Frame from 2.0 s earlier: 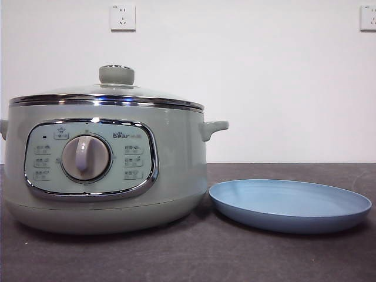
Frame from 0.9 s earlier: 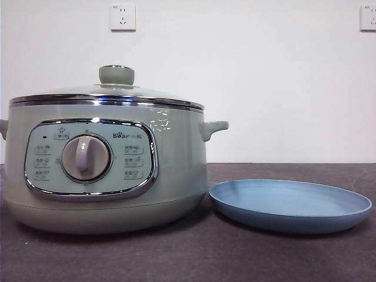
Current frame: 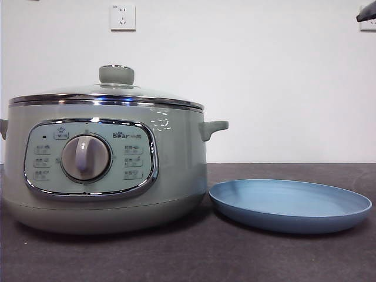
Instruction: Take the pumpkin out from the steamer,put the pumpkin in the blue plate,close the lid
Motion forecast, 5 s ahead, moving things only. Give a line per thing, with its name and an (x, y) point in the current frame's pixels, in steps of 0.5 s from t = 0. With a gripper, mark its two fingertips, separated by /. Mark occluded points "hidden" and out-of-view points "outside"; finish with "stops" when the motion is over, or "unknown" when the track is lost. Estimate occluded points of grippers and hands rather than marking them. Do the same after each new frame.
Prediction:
glass steamer lid with knob: (107, 92) (107, 92) (107, 92) (107, 92) (107, 92) (107, 90) (100, 66) (89, 31) hidden hidden hidden
left gripper: outside (56, 26)/(78, 1) (101, 56)/(140, 36) (105, 84)/(143, 74) (105, 87)/(138, 81) (107, 85)/(133, 81) (98, 58)/(123, 54) (84, 18)/(109, 13) outside outside outside
right gripper: (357, 18)/(358, 21) (362, 24)/(364, 28) (366, 31)/(367, 34) (367, 33)/(368, 37) (367, 33)/(369, 38) (367, 34)/(369, 38) (351, 36)/(353, 40) (286, 38)/(289, 41) (183, 39)/(186, 43) (84, 120)/(130, 119) (95, 157)/(130, 153)

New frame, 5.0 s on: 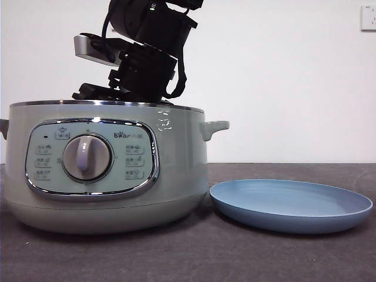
glass steamer lid with knob: hidden hidden hidden hidden hidden hidden (71, 13) (96, 55) (105, 82) (107, 90) (108, 92)
orange toy pumpkin: hidden (184, 56) (286, 50) (290, 145) (300, 185) (303, 191) stops
left gripper: outside outside outside outside outside outside outside (91, 41)/(120, 38) (104, 72)/(134, 70) (105, 84)/(135, 82) (103, 78)/(135, 73)
right gripper: (93, 162)/(128, 157) (157, 59)/(199, 65) (256, 52)/(306, 56) (258, 152)/(305, 150) (266, 193)/(314, 189) (264, 168)/(317, 167) (268, 69)/(320, 81) (282, 7)/(334, 28) stops

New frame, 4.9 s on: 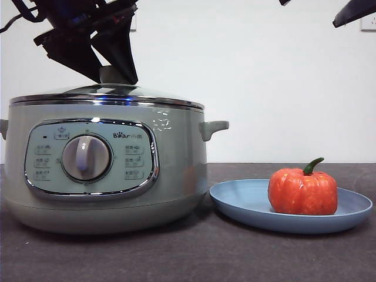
left gripper: (106, 86)/(136, 84) (94, 57)/(135, 45) outside outside outside outside outside outside outside outside outside
right gripper: (283, 5)/(335, 26) (283, 6)/(335, 26) (311, 12)/(328, 19) (373, 34)/(375, 39) outside outside outside outside outside outside outside

